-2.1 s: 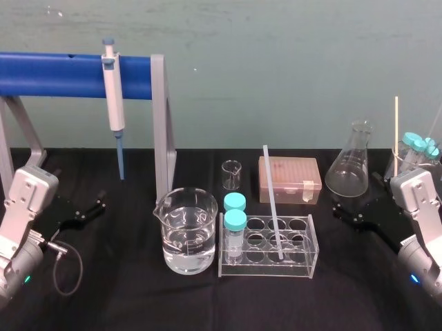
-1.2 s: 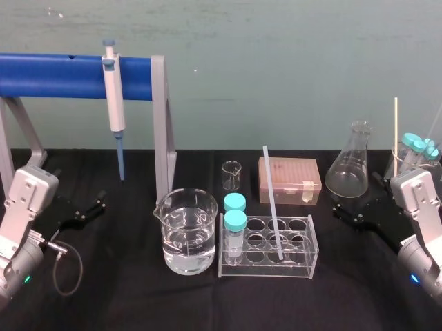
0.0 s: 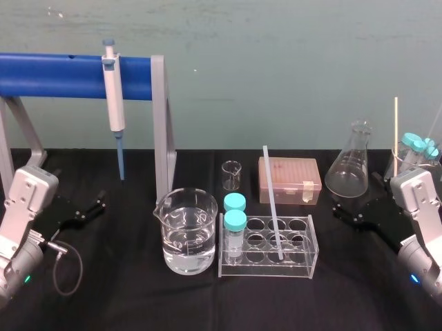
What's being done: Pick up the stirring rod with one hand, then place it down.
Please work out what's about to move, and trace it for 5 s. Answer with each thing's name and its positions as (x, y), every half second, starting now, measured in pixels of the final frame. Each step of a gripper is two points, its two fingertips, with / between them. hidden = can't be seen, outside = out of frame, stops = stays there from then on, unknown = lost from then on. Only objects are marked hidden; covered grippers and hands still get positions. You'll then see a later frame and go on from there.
white stirring rod: (273, 202) (273, 202) (273, 202) (273, 202) (273, 202) (273, 202) (273, 202) (273, 202) (273, 202) (273, 202) (275, 191)
robot's right gripper: (332, 196)/(370, 176) (333, 197)/(371, 178) (322, 183)/(357, 173) (271, 173)/(301, 163) (242, 172)/(271, 164) (243, 181)/(273, 172) (244, 177)/(274, 167) (245, 177)/(271, 168) (253, 175)/(265, 171) (259, 174)/(262, 173) (250, 172)/(253, 170)

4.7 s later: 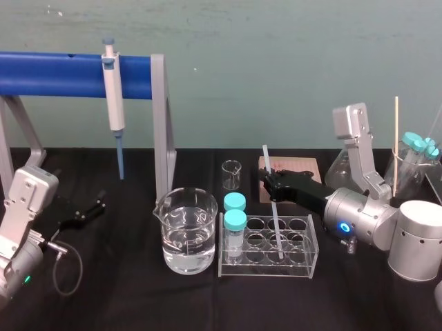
white stirring rod: (273, 201) (277, 185) (287, 159) (307, 138) (312, 136) (311, 136) (310, 137) (309, 141) (308, 145) stops
robot's right gripper: (258, 173)/(261, 172) (249, 173)/(252, 171) (274, 129)/(278, 127) (298, 104)/(301, 103) (300, 104)/(304, 102) (299, 105)/(303, 103) (298, 107)/(302, 105) (296, 112)/(299, 110) (295, 116)/(299, 115) stops

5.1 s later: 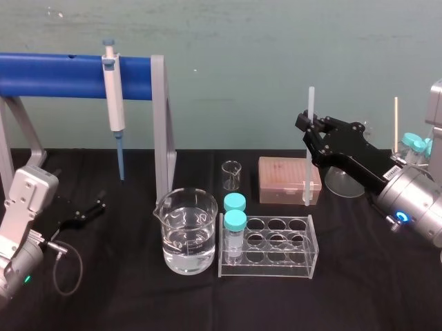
white stirring rod: (309, 146) (296, 155) (282, 166) (272, 179) (270, 189) (270, 193) (269, 197) (265, 203) (262, 206) stops
robot's right gripper: (297, 118)/(300, 116) (284, 134)/(286, 132) (269, 139)/(272, 137) (258, 156)/(260, 154) (258, 167)/(260, 165) (259, 173)/(262, 171) (255, 173)/(263, 167) (247, 177)/(267, 162) (258, 165)/(286, 147) (316, 168)/(352, 161) (323, 187)/(359, 182)

